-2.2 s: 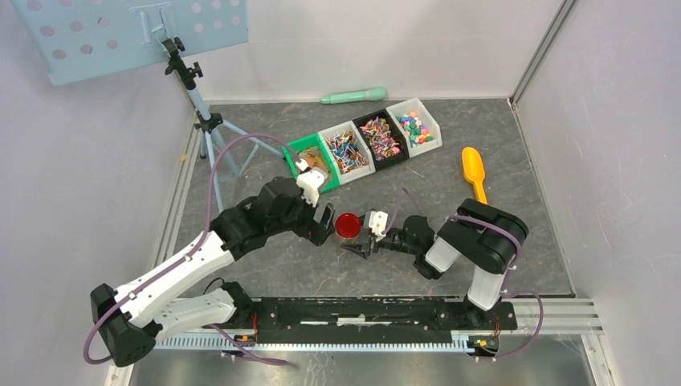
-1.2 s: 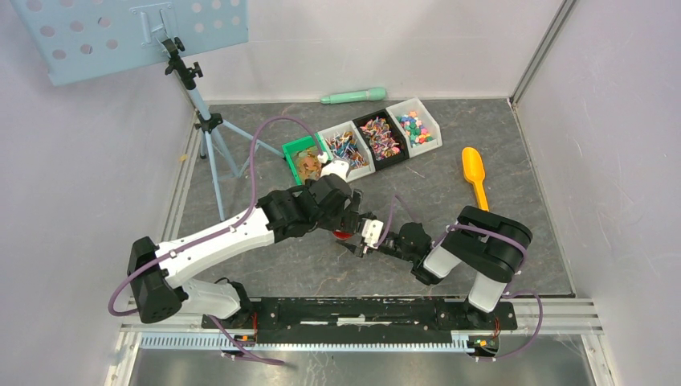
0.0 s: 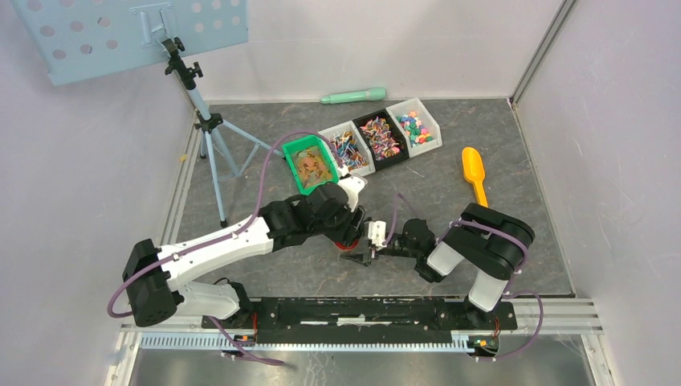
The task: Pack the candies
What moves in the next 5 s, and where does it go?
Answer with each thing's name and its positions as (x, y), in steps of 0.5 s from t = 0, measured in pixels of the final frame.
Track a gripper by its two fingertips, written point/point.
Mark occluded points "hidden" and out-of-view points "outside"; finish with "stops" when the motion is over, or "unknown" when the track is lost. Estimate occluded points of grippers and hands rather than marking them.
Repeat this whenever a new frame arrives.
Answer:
red jar lid: (347, 238) (352, 229) (352, 222) (349, 220) (349, 223) (348, 226) (349, 231) (348, 237) (346, 220) (347, 211) (345, 208)
clear candy jar: (348, 244) (352, 239) (352, 233) (350, 230) (350, 233) (349, 236) (349, 239) (348, 245) (347, 229) (349, 222) (349, 220)
robot's left gripper: (344, 225)/(359, 235) (338, 219)/(361, 239) (333, 210)/(361, 224) (332, 212)/(358, 228) (335, 211)/(360, 228) (338, 213)/(355, 228) (342, 224)/(354, 244) (343, 229)/(351, 258) (328, 211)/(346, 237) (321, 193)/(348, 208) (328, 196)/(352, 208)
robot's right gripper: (340, 252)/(343, 231) (343, 251)/(345, 230) (342, 243)/(346, 223) (338, 240)/(343, 220) (337, 241)/(341, 220) (336, 241)/(340, 221) (340, 255)/(339, 234) (343, 262)/(339, 241) (339, 240)/(340, 218) (339, 230)/(345, 210) (339, 229)/(345, 210)

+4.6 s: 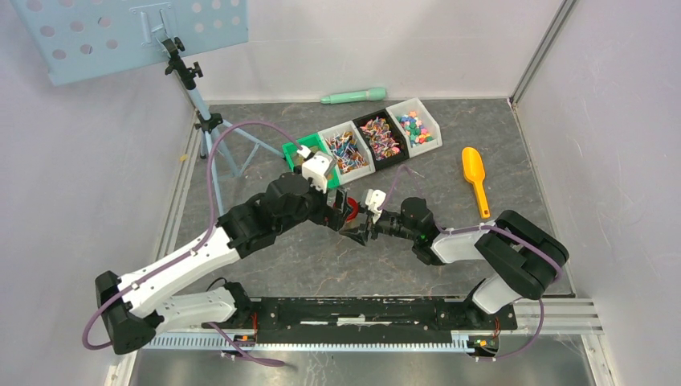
red jar lid: (347, 209) (345, 208) (346, 207) (348, 211) (350, 226) (351, 233) (349, 229) (348, 221) (347, 220) (352, 218) (352, 218)
clear candy jar: (349, 221) (349, 220) (349, 220) (350, 222) (351, 233) (351, 240) (349, 237) (348, 229) stops
robot's left gripper: (323, 194)/(351, 208) (331, 198)/(355, 209) (335, 200)/(359, 212) (338, 205)/(356, 217) (347, 216)/(357, 236) (354, 233)/(355, 257) (344, 220)/(348, 254) (314, 206)/(330, 237) (297, 198)/(319, 225) (295, 199)/(317, 226) (287, 192)/(314, 215)
robot's right gripper: (340, 229)/(346, 210) (339, 229)/(345, 210) (338, 229)/(344, 209) (340, 233)/(345, 213) (343, 245)/(344, 224) (349, 262)/(344, 239) (345, 245)/(345, 223) (345, 237)/(349, 217) (345, 237)/(349, 217) (348, 237)/(355, 207) (362, 210)/(379, 181)

